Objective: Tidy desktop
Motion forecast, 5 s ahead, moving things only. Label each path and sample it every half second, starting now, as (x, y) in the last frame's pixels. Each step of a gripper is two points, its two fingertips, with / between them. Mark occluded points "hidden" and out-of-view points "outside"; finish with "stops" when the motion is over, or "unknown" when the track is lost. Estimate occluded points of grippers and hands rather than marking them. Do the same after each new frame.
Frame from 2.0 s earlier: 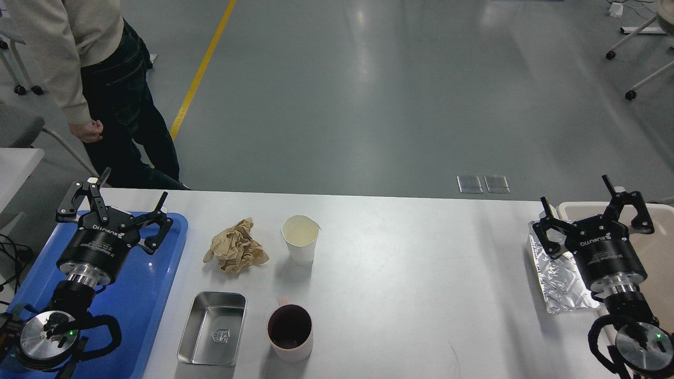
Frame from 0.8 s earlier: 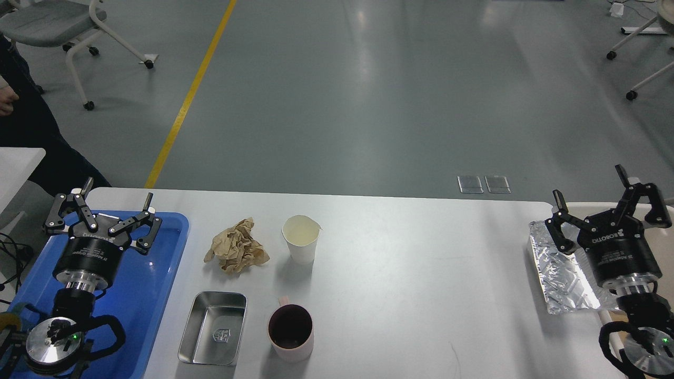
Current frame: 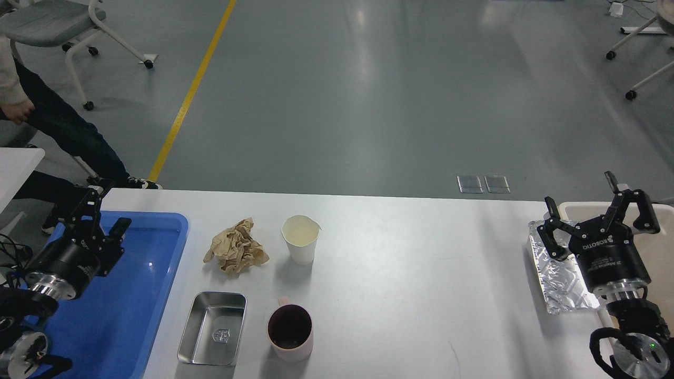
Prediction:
robot's left gripper: (111, 180)/(126, 216) (92, 208)/(83, 245) (38, 182)/(15, 217) (68, 196)/(46, 229) (106, 208)/(86, 231) (117, 205)/(99, 229) (190, 232)/(163, 249) (246, 279)/(216, 287) (256, 296)/(226, 300) (280, 309)/(251, 309) (281, 314)/(254, 313)
robot's right gripper: (605, 167)/(551, 191) (603, 166)/(549, 191) (604, 169)/(550, 193) (603, 169)/(550, 193) (601, 173)/(549, 198) (600, 177)/(548, 202) (600, 177)/(548, 202) (600, 178)/(549, 203) stops

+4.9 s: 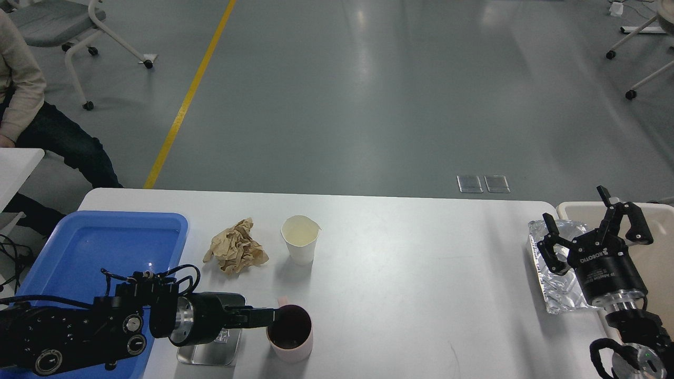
pink mug: (291, 332) (291, 329) (294, 314) (298, 299) (261, 278) (170, 258) (106, 281) (79, 338) (87, 337) (94, 342) (96, 347)
robot's left gripper: (279, 311)/(253, 310) (286, 322)/(268, 320) (276, 324)/(276, 324) (288, 295)/(288, 295) (256, 264)/(256, 264) (169, 233)/(169, 233) (65, 281)/(64, 281) (58, 333)/(56, 333) (63, 323)/(61, 323) (70, 336)/(68, 337) (92, 340)/(51, 343)

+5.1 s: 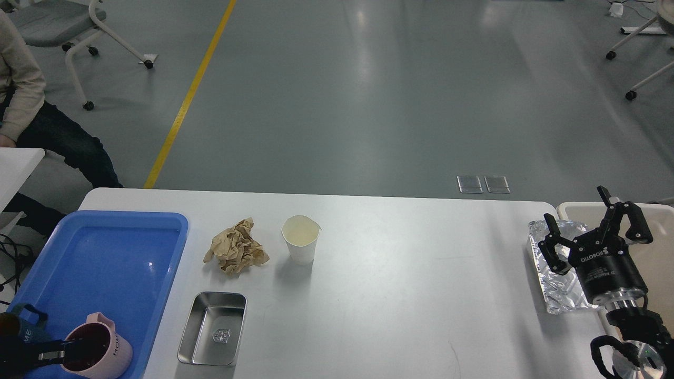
robot's left gripper: (94, 340)/(53, 344) (85, 326)/(45, 331) (86, 272)/(47, 278) (102, 212)/(65, 216) (137, 224)/(102, 228) (198, 268)/(166, 271) (202, 300)/(171, 300) (208, 314)/(184, 313) (205, 325)/(186, 323) (201, 338)/(200, 338) (207, 325)/(206, 325)

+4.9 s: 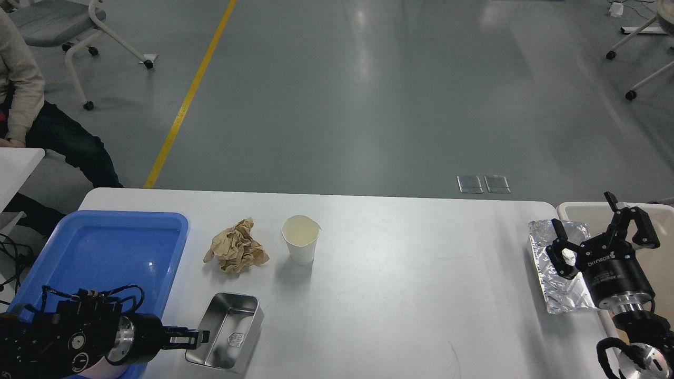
small steel tray: (226, 333) (208, 278) (134, 247) (84, 234) (87, 247) (108, 258) (124, 266) stops
robot's left gripper: (208, 332)/(208, 332) (193, 285)/(193, 285) (101, 245)/(101, 245) (42, 234)/(42, 234) (65, 262)/(65, 262) (86, 267)/(84, 267) (111, 272)/(92, 276) (106, 249)/(69, 264) (85, 201)/(51, 222) (77, 129)/(59, 161) (111, 109)/(124, 153)

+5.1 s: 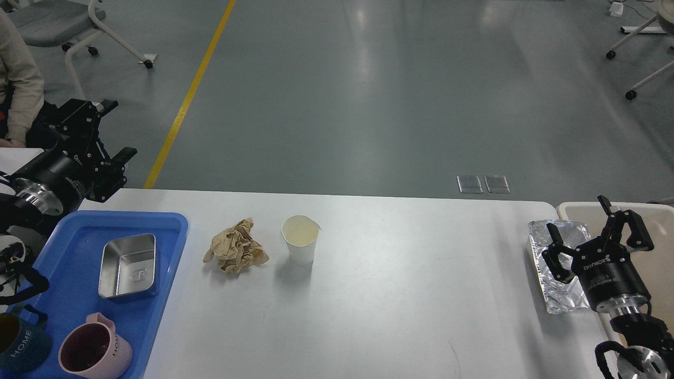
robot's left gripper: (115, 103)/(132, 147) (112, 104)/(145, 141) (86, 155)/(134, 177) (108, 180)/(155, 199) (110, 193)/(155, 212) (110, 193)/(155, 212) (109, 196)/(153, 215) (111, 198)/(154, 218) (117, 203)/(159, 223) (121, 201)/(163, 222) (123, 203)/(164, 224)
robot's right gripper: (599, 192)/(552, 217) (604, 189)/(558, 216) (614, 191)/(574, 222) (629, 209)/(635, 246) (629, 213)/(666, 230) (635, 273)/outside outside (673, 290)/outside (671, 301)/outside (613, 285)/(629, 325) (577, 281)/(592, 319)

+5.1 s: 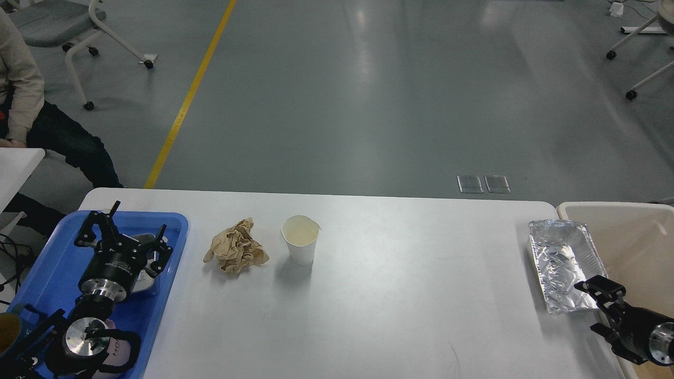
aluminium foil tray: (572, 266) (572, 266) (569, 264) (550, 271) (541, 263) (572, 259) (608, 258) (580, 261) (505, 272) (447, 263) (393, 243)
robot's left gripper: (122, 204)/(164, 225) (124, 204)/(165, 225) (125, 206)/(165, 228) (124, 208)/(165, 229) (126, 206)/(167, 228) (132, 204)/(172, 226) (140, 207)/(177, 231) (142, 203)/(179, 227) (146, 202)/(184, 226) (150, 199)/(187, 224) (152, 201)/(189, 226)
robot's right gripper: (579, 283)/(593, 321) (581, 284)/(592, 315) (576, 291)/(582, 306) (576, 299)/(576, 299) (569, 285)/(569, 285) (608, 262)/(608, 262) (669, 258)/(669, 258) (615, 257)/(615, 257) (535, 251)/(535, 251) (467, 235)/(467, 235) (422, 220)/(422, 220)

